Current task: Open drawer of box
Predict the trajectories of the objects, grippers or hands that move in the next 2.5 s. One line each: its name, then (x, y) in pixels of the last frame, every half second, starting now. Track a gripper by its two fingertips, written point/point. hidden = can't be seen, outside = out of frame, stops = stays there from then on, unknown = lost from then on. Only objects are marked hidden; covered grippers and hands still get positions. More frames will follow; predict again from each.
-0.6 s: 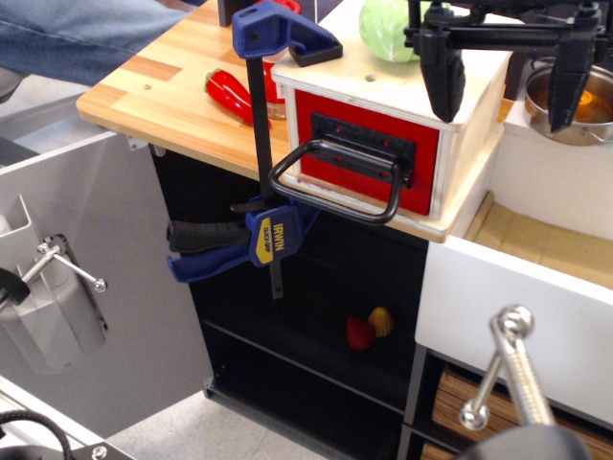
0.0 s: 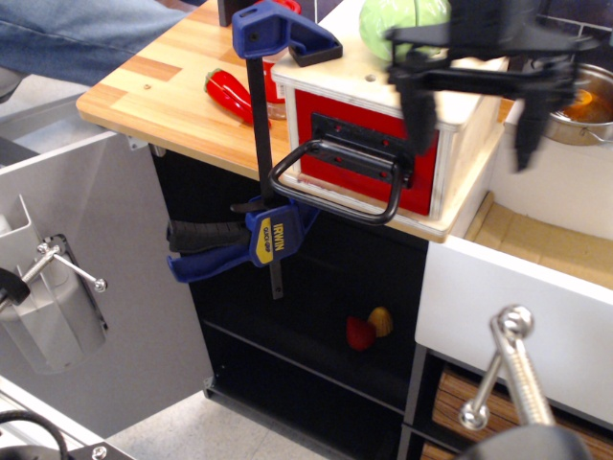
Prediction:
red drawer with black handle: (360, 158) (360, 158) (360, 158) (360, 158) (359, 160) (348, 175)
black robot gripper: (421, 155)/(522, 171) (334, 154)/(412, 172) (321, 172)/(393, 197) (309, 189)/(375, 220) (296, 202)/(358, 231) (278, 219)/(346, 253)

